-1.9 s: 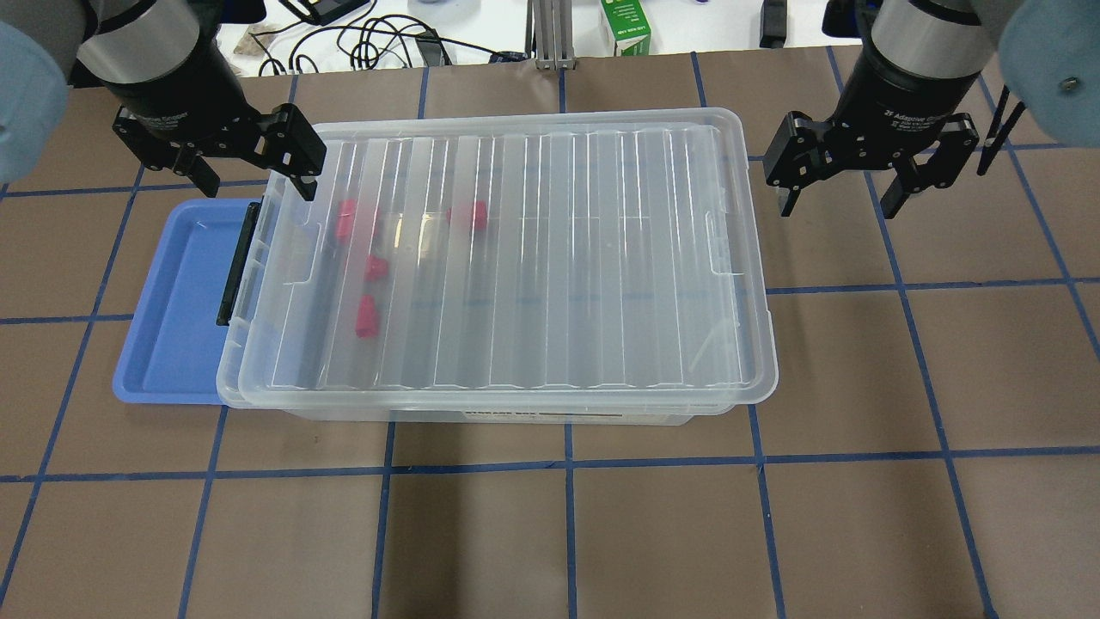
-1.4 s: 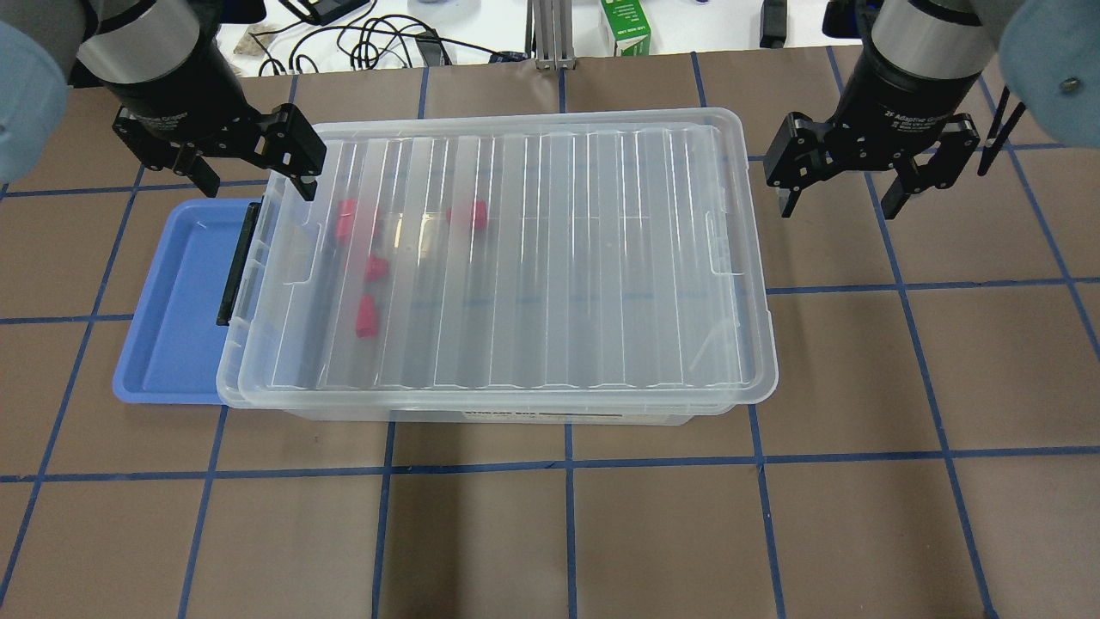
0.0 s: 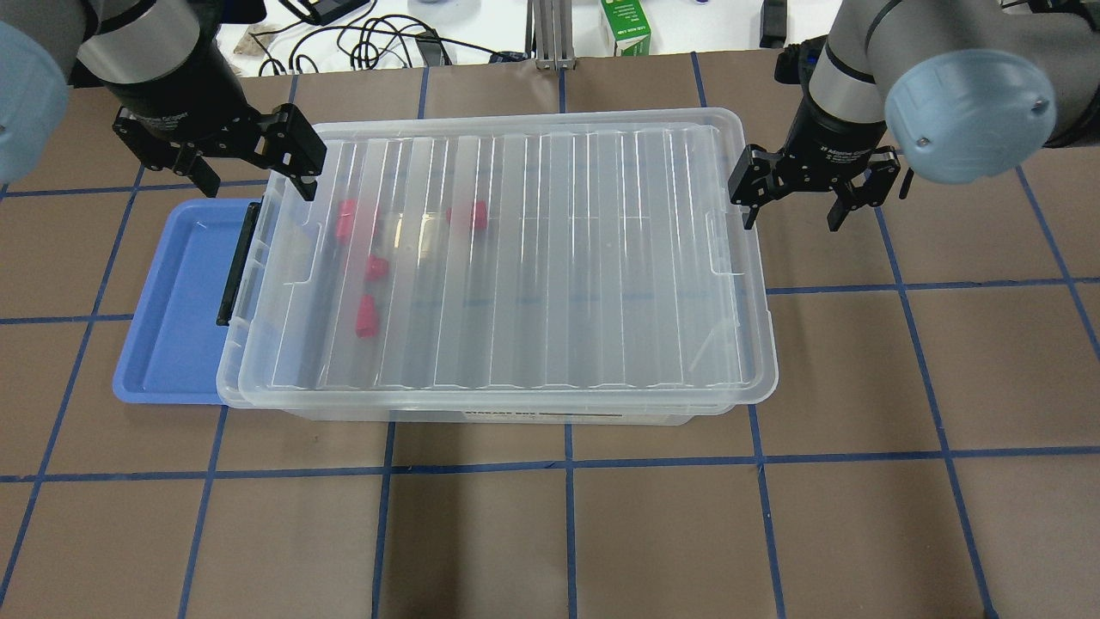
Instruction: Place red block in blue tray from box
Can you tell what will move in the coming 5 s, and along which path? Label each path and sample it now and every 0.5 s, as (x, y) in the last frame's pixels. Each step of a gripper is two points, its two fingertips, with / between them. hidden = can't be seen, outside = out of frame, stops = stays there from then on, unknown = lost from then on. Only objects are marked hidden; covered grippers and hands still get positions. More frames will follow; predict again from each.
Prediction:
clear plastic box lid: (502, 260) (502, 260) (502, 260) (509, 260) (538, 258) (576, 257) (603, 256) (628, 256) (639, 256) (646, 256) (652, 256)
robot's right gripper: (751, 223)/(830, 224) (743, 226)/(817, 228) (740, 232)/(814, 233) (742, 235)/(814, 236) (762, 232)/(834, 230) (801, 226)/(874, 223) (822, 224)/(895, 219) (848, 223)/(921, 217) (862, 223)/(935, 215) (874, 224)/(946, 214) (875, 224)/(947, 214)

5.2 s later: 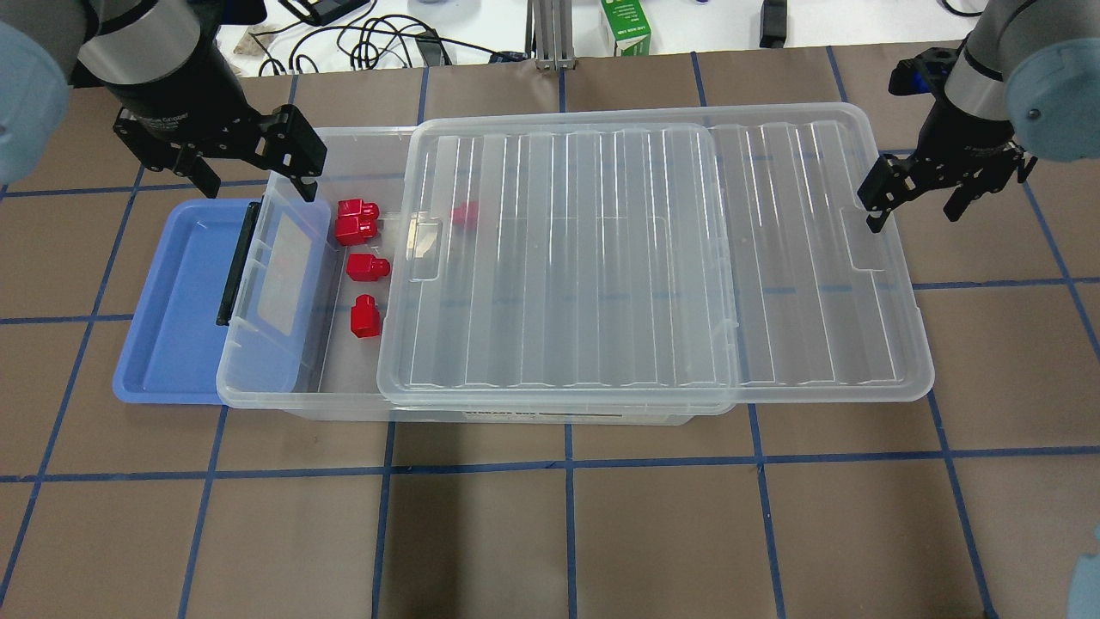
robot's left gripper: (221, 193)/(309, 196) (221, 193)/(309, 196) (221, 193)/(309, 196) (238, 206)/(324, 208) (278, 239)/(353, 242) (310, 267)/(377, 271) (309, 279)/(373, 280) (317, 290)/(379, 290) (322, 299)/(383, 299) (326, 304)/(386, 303) (326, 310)/(385, 308)
robot's right gripper: (876, 225)/(948, 214) (884, 227)/(956, 217) (889, 213)/(964, 203) (891, 198)/(976, 191) (837, 202)/(926, 200) (818, 223)/(908, 220) (815, 236)/(904, 233) (821, 231)/(916, 236) stops

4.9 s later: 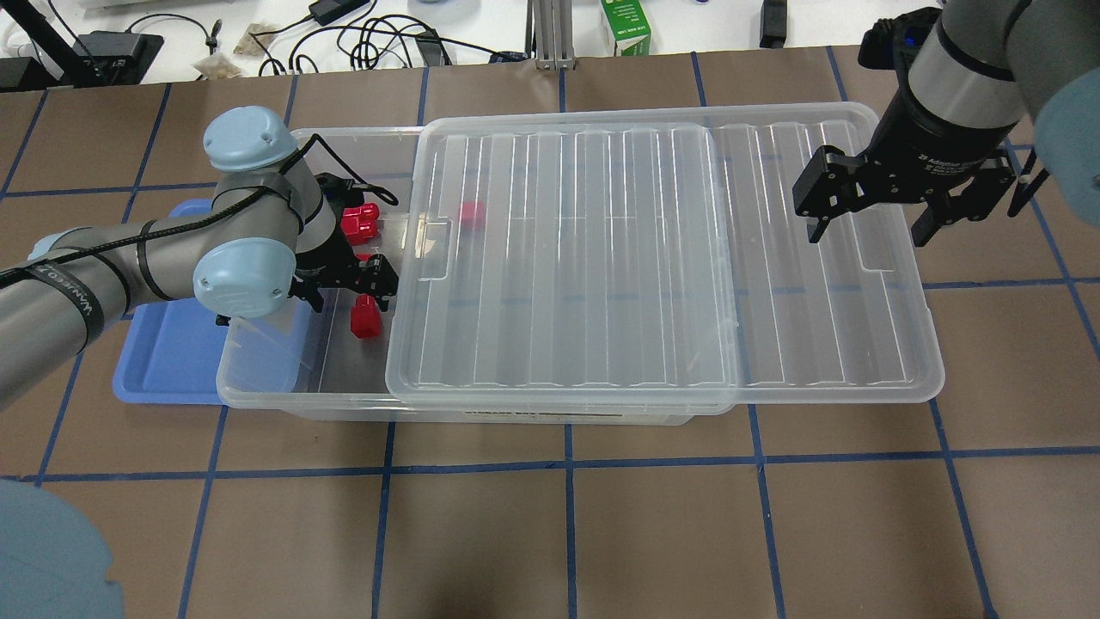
red block: (364, 316) (363, 316) (355, 301) (346, 283) (338, 265) (266, 221) (168, 227) (180, 258) (198, 285) (215, 294) (215, 294)
robot's left gripper: (326, 309)/(386, 307) (336, 320)/(394, 316) (341, 331)/(397, 327) (359, 326)/(381, 325) (339, 286)/(362, 285) (272, 224)/(298, 224) (146, 237)/(170, 239) (168, 273)/(188, 276) (188, 291)/(208, 294) (151, 266)/(207, 272) (143, 223)/(208, 225)
robot's right gripper: (815, 234)/(911, 238) (813, 235)/(909, 238) (810, 244)/(906, 245) (810, 245)/(906, 247) (809, 246)/(905, 248) (809, 246)/(906, 248) (809, 246)/(906, 248) (813, 243)/(908, 245) (854, 235)/(945, 238) (909, 213)/(995, 210) (934, 224)/(1017, 218)

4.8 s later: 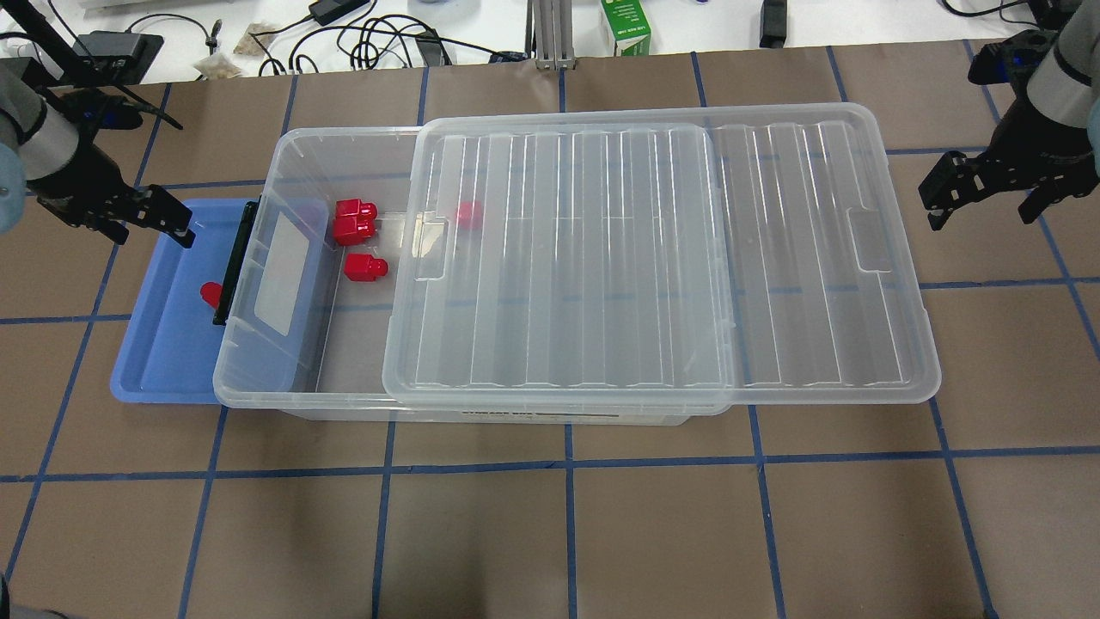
clear plastic box lid: (660, 256) (660, 256) (660, 256) (650, 256) (607, 258) (554, 261) (525, 263) (503, 265) stops
robot's left gripper: (133, 243)/(194, 245) (209, 194)/(282, 200) (270, 203)/(352, 210) (246, 191)/(332, 194) (221, 183)/(308, 183) stops
robot's right gripper: (936, 220)/(1021, 214) (926, 227)/(1006, 222) (913, 228)/(991, 224) (894, 226)/(970, 223) (853, 228)/(927, 222) (798, 233)/(871, 227) (776, 238)/(849, 230) (760, 243)/(831, 233) (756, 234)/(828, 224) (775, 205)/(854, 193) (785, 209)/(874, 205)

